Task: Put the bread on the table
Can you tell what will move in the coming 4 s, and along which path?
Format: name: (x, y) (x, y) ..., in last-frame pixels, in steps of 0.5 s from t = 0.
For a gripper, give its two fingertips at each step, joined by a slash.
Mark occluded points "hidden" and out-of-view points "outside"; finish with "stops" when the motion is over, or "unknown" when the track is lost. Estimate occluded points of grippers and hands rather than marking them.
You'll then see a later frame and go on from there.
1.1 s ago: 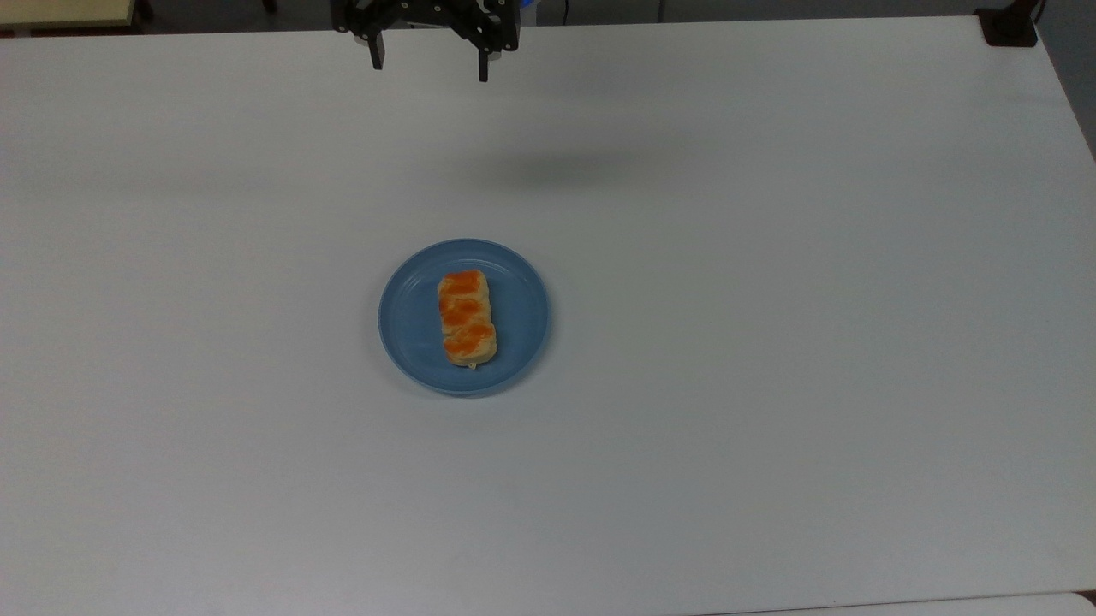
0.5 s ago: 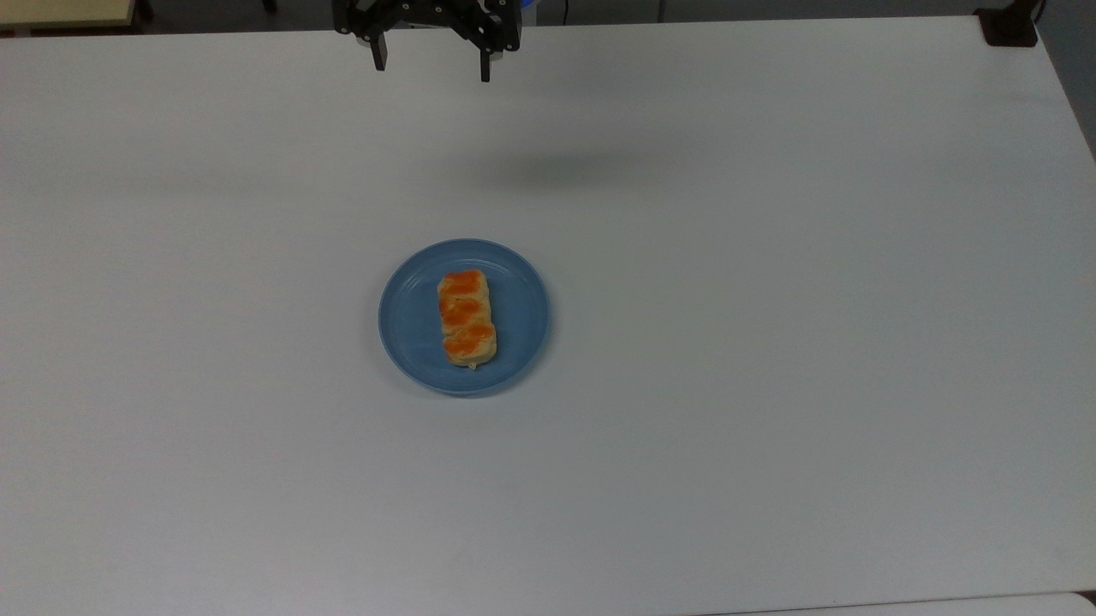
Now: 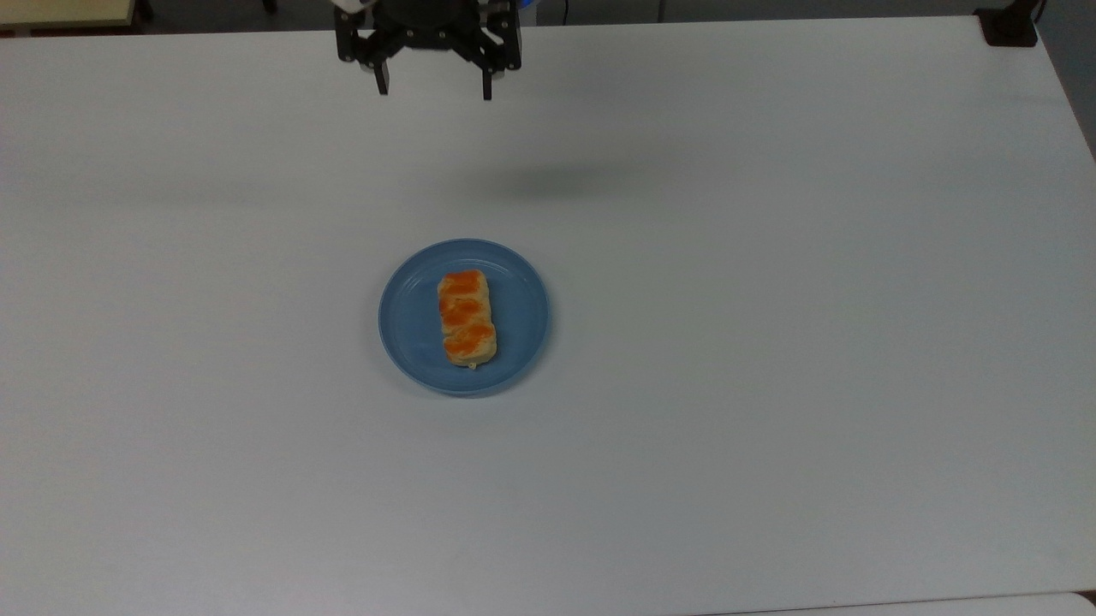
golden bread loaf: (466, 318) (466, 318) (466, 318) (469, 320) (430, 314) (314, 306) (258, 313) stops
gripper: (388, 84)/(482, 89) (405, 212)/(489, 213) (428, 296)/(505, 294) (440, 320)/(497, 318) (428, 315)/(458, 315) (274, 293)/(305, 291) (229, 312)/(289, 308) (255, 297)/(341, 297) (380, 152)/(472, 165)

